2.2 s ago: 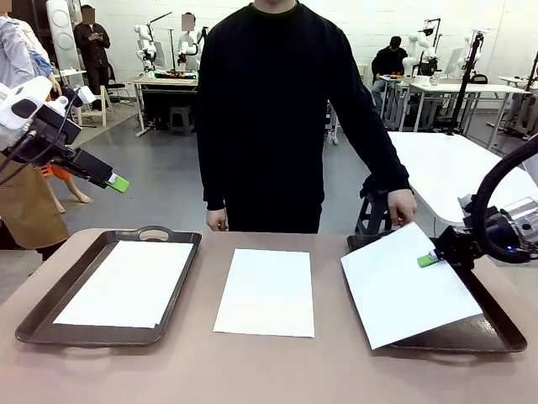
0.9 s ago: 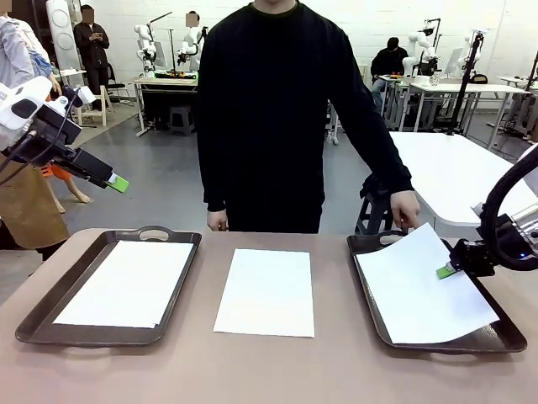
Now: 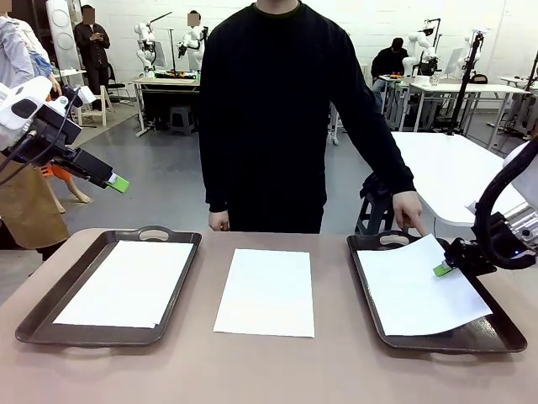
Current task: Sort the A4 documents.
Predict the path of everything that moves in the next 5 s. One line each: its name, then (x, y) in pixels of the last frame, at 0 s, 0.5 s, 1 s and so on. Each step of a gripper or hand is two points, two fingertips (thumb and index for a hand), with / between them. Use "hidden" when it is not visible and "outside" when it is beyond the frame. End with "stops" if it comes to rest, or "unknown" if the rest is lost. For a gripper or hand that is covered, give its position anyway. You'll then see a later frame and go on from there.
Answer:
hand on the right: (401, 226)/(425, 236) (335, 201)/(344, 210) (320, 223)/(324, 229) stops
robot's right gripper: (445, 280)/(434, 273) (469, 276)/(446, 267) (477, 270)/(449, 262) (477, 270)/(449, 261) (477, 270)/(449, 261) (477, 270)/(449, 261) (477, 270)/(449, 261) (468, 221)/(446, 222) (388, 178)/(383, 183) (376, 179)/(377, 184) (387, 179)/(389, 185)

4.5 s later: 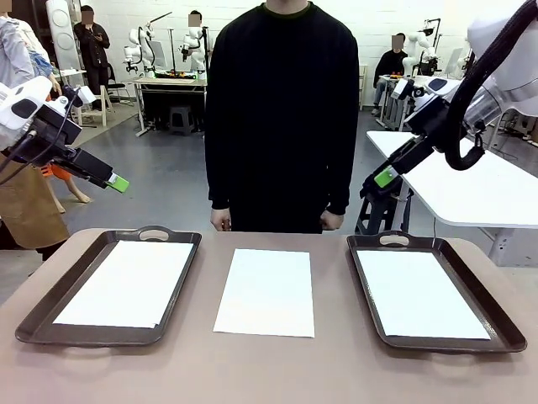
hand on the left: (228, 229)/(222, 231) (228, 229)/(222, 231) (228, 229)/(222, 231) (228, 229)/(222, 231) (226, 217)/(224, 221) (223, 204)/(227, 212) (237, 234)/(229, 245) (255, 243)/(250, 253) (251, 244)/(242, 255) (245, 245)/(229, 256) (248, 248)/(231, 258)
hand on the right: (321, 222)/(324, 229) (321, 222)/(324, 229) (321, 222)/(324, 229) (321, 222)/(324, 229) (318, 214)/(321, 221) (314, 206)/(317, 214) (294, 227)/(305, 246) (291, 235)/(302, 255) (293, 241)/(296, 257) (294, 246)/(289, 260) (296, 250)/(304, 263)
robot's right gripper: (376, 179)/(377, 184) (387, 179)/(389, 185) (395, 182)/(396, 188) stops

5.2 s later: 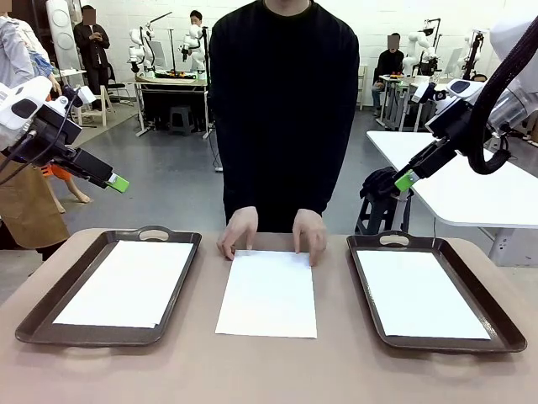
white A4 sheet: (270, 293) (268, 293) (267, 292) (266, 288) (265, 284) (265, 260) (256, 215) (255, 203) (258, 199) (263, 195) (265, 197)
hand on the left: (249, 250)/(232, 258) (250, 253)/(231, 258) (256, 252)/(231, 259) (257, 244)/(233, 258) (258, 235)/(235, 256) (245, 233)/(233, 243) (232, 206)/(219, 214) (228, 196)/(215, 204) (232, 193)/(219, 201) (238, 191)/(225, 198) (187, 207)/(169, 221)
hand on the right: (298, 252)/(312, 265) (298, 250)/(313, 266) (292, 249)/(308, 264) (289, 241)/(300, 256) (286, 234)/(291, 248) (293, 210)/(302, 234) (286, 199)/(295, 213) (283, 195)/(293, 204) (287, 193)/(296, 201) (291, 192)/(299, 199) (293, 194)/(302, 200)

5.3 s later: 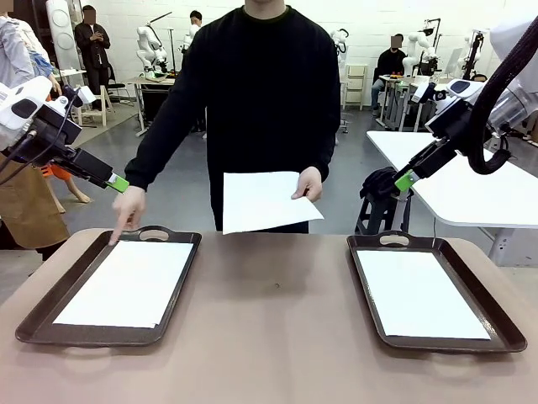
white A4 sheet: (266, 200) (271, 199) (275, 198) (276, 196) (277, 195) (277, 193) (275, 192) stops
hand on the left: (134, 225)/(111, 244) (131, 223)/(107, 240) (141, 217)/(117, 231) (142, 217)/(117, 231) (143, 216)/(117, 230) (144, 216)/(117, 229) (148, 217)/(120, 230) (152, 219)/(125, 233) stops
hand on the right: (293, 198)/(303, 201) (298, 197)/(309, 199) (304, 195)/(315, 198) (306, 194)/(317, 197) (308, 193)/(318, 196) (307, 192)/(318, 195) (305, 192)/(317, 195) stops
robot's left gripper: (125, 188)/(109, 185) (125, 188)/(109, 185) (125, 188)/(109, 185) (132, 192)/(118, 191) (179, 198)/(170, 209) (217, 200)/(208, 217) (239, 194)/(229, 213) (249, 190)/(240, 212) (253, 186)/(248, 207) (253, 191)/(252, 198) (252, 193)/(252, 194)

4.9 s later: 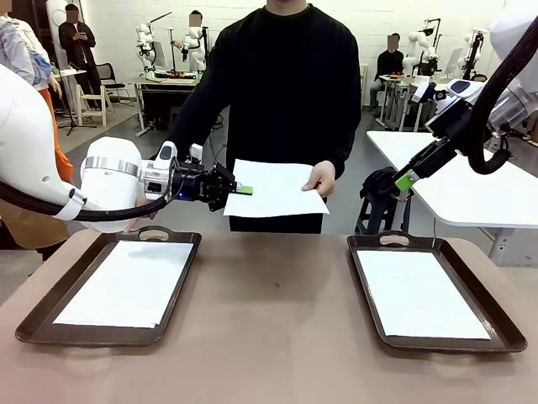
white A4 sheet: (272, 189) (272, 194) (269, 204) (250, 204) (253, 206) (241, 207) (204, 228) (172, 248) (163, 262) (145, 276) (130, 275)
hand on the left: (151, 218)/(124, 233) (151, 218)/(124, 233) (151, 219)/(124, 234) (151, 221)/(125, 235) (151, 221)/(125, 236) (150, 220)/(125, 236) (150, 220)/(125, 236) (150, 219)/(126, 235) (153, 217)/(130, 230) (157, 217)/(135, 227) (157, 218)/(139, 225)
hand on the right: (303, 189)/(314, 194) (303, 189)/(314, 195) (309, 199)/(312, 211) (308, 226)/(316, 228) (321, 228)/(325, 230) stops
robot's left gripper: (253, 193)/(252, 194) (252, 192)/(252, 192) (252, 192)/(252, 192) (252, 192)/(252, 192) (252, 192)/(252, 192) (243, 191)/(243, 191) (188, 208)/(188, 208) (183, 225)/(183, 225) (156, 242)/(156, 242) (131, 258)/(131, 258) (119, 255)/(119, 255)

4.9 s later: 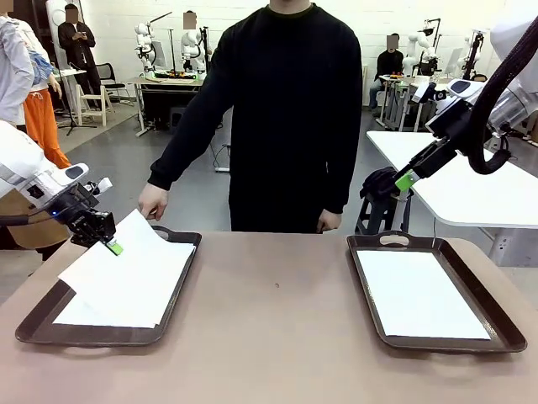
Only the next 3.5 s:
white A4 sheet: (130, 274) (129, 278) (126, 280) (123, 280) (121, 280) (122, 282) stops
hand on the left: (157, 219)/(139, 225) (158, 216)/(138, 225) (157, 214)/(136, 226) (208, 105)/(203, 103) (249, 21)/(257, 8) (254, 40)/(261, 27) (259, 59)/(266, 46) (262, 71)/(268, 57)
robot's left gripper: (118, 254)/(118, 254) (118, 263)/(116, 264) (121, 257)/(105, 265) (121, 255)/(96, 265) (118, 256)/(90, 264) (114, 247)/(83, 248) stops

